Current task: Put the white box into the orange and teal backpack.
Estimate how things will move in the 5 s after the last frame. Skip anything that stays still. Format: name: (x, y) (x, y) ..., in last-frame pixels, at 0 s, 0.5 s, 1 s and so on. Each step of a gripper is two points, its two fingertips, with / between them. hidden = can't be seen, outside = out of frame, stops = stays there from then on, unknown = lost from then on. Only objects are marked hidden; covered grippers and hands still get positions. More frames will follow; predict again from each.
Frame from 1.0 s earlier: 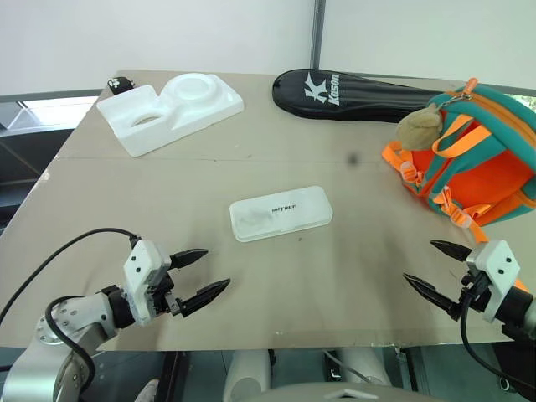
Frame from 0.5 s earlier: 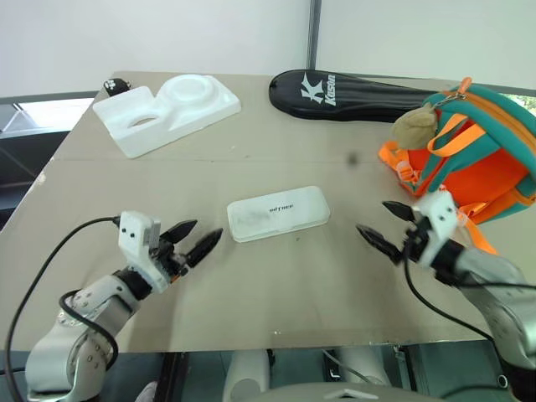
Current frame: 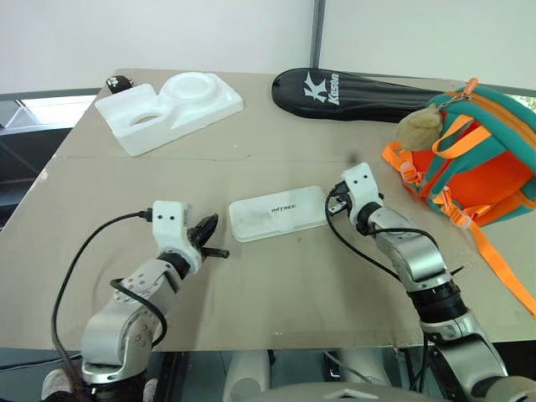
white plastic box: (280, 214) (287, 224) (290, 229) (287, 230) (279, 229) (276, 216) (295, 153) (288, 151) (281, 149) (281, 149) (269, 141)
orange and teal backpack: (476, 156) (476, 156) (476, 156) (476, 156) (476, 156) (476, 156) (476, 156) (473, 148) (470, 140) (461, 138) (446, 132)
beige plush zipper charm: (419, 129) (419, 129) (419, 129) (419, 129) (419, 129) (419, 129) (419, 129) (422, 114) (425, 100) (420, 97) (417, 86)
left gripper: (211, 218)/(218, 214) (231, 216)/(237, 217) (243, 220)/(250, 219) (254, 224)/(261, 219) (268, 228)/(272, 224) (261, 217)/(265, 213) (280, 157)/(282, 152) (275, 155)/(277, 150) (270, 153)/(272, 148) (269, 153)/(272, 148) (259, 147)/(261, 142)
right gripper: (334, 191)/(327, 209) (340, 215)/(339, 225) (342, 222)/(343, 230) (339, 220)/(340, 229) (331, 220)/(332, 229) (369, 196)/(351, 209) (457, 157)/(430, 162) (448, 145)/(426, 153) (439, 134)/(422, 144) (430, 127)/(420, 134) (405, 111)/(399, 117)

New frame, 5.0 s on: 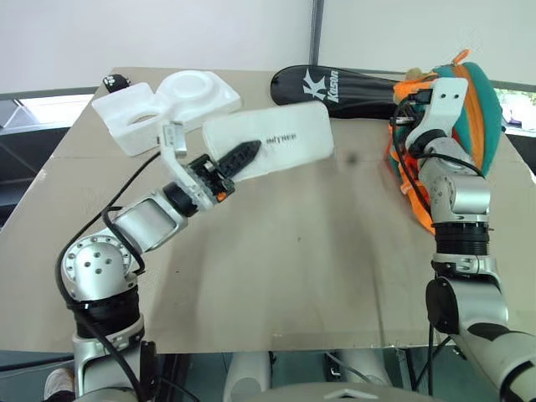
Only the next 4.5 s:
white plastic box: (269, 141) (232, 140) (194, 139) (190, 146) hidden hidden hidden hidden hidden hidden
orange and teal backpack: (446, 132) (395, 141) (344, 150) (323, 152) (320, 150) (321, 149) (319, 147) (307, 138) (313, 135) (322, 137)
beige plush zipper charm: (417, 86) (371, 127) (324, 168) (301, 181) (286, 174) (278, 166) (273, 155) (214, 130) (233, 189) (224, 178)
left gripper: (259, 147)/(261, 142) (220, 149)/(223, 144) (182, 152)/(185, 146) (183, 159)/(186, 155) (197, 148)/(200, 149) (214, 160)/(218, 157) (278, 160)/(281, 155) (214, 136)/(217, 130) (234, 193)/(235, 189) (214, 181)/(239, 181)
right gripper: (405, 111)/(399, 117) (378, 129)/(373, 134) (350, 146)/(346, 150) (336, 152)/(332, 155) (329, 151)/(325, 155) (323, 151)/(320, 154) (327, 146)/(324, 149) (348, 116)/(344, 120) (366, 122)/(363, 126) (379, 141)/(352, 162)

